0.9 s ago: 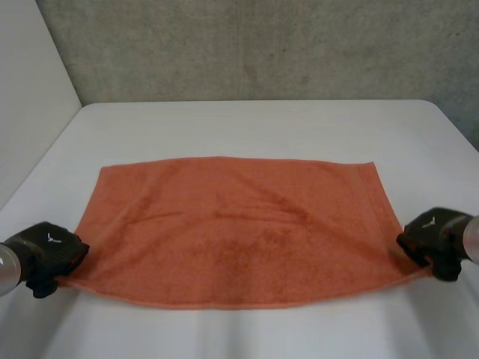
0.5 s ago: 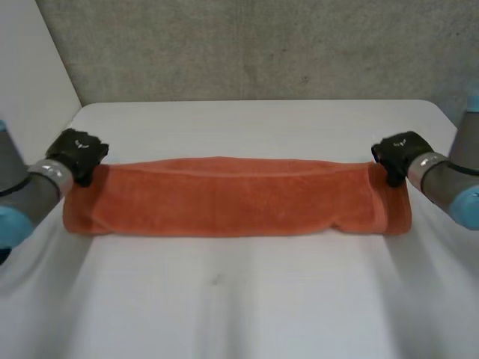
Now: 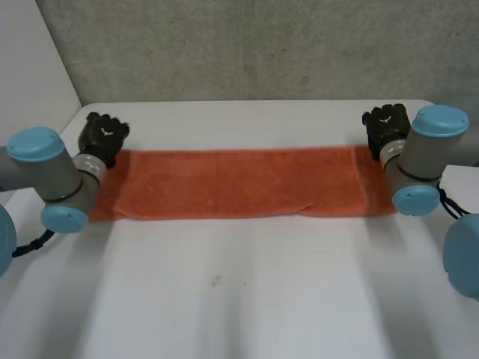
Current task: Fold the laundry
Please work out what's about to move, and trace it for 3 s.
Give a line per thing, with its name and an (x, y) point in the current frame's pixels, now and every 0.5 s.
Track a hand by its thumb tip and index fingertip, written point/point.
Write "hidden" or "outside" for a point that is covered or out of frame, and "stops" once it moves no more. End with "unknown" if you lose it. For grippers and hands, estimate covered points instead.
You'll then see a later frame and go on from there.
orange towel: (241, 183) (243, 187) (277, 191) (280, 195) (263, 199) (258, 198) (253, 197)
left hand: (113, 162)/(126, 129) (122, 179)/(149, 120) (128, 193)/(147, 130) (131, 199)/(148, 134) (132, 200)/(149, 135) (140, 207)/(153, 140) (149, 213)/(158, 146)
right hand: (376, 157)/(365, 120) (377, 195)/(366, 144) (439, 190)/(427, 154) (375, 204)/(356, 174) (228, 229)/(197, 200) (243, 212)/(215, 182) (258, 194)/(233, 163)

